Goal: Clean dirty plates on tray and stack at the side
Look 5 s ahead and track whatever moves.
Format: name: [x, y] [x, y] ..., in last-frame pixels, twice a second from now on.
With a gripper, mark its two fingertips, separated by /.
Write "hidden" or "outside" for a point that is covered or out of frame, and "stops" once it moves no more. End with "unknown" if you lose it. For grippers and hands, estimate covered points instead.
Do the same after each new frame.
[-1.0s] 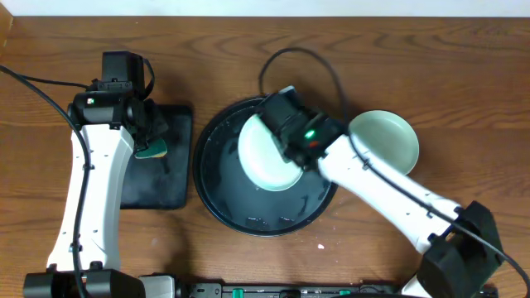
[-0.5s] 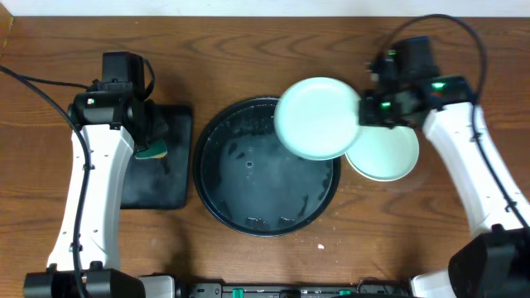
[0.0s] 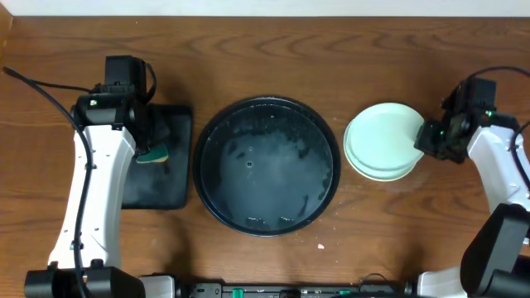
green and yellow sponge: [152, 144] [157, 147] [164, 153] stops
robot's left gripper: [143, 138]/[146, 137] [143, 137]/[146, 136] [159, 149]/[161, 148] [150, 142]/[179, 136] [133, 121]/[166, 114] [133, 121]/[166, 114] [133, 121]/[166, 114] [133, 121]/[166, 114] [133, 121]/[166, 114] [130, 121]/[164, 114] [134, 133]/[170, 132]
robot's right gripper: [424, 145]/[424, 145] [393, 128]/[419, 135] [361, 111]/[394, 112] [350, 117]/[389, 116] [378, 79]/[431, 73] [417, 98]/[482, 88] [381, 146]/[431, 131] [370, 177]/[414, 165] stops

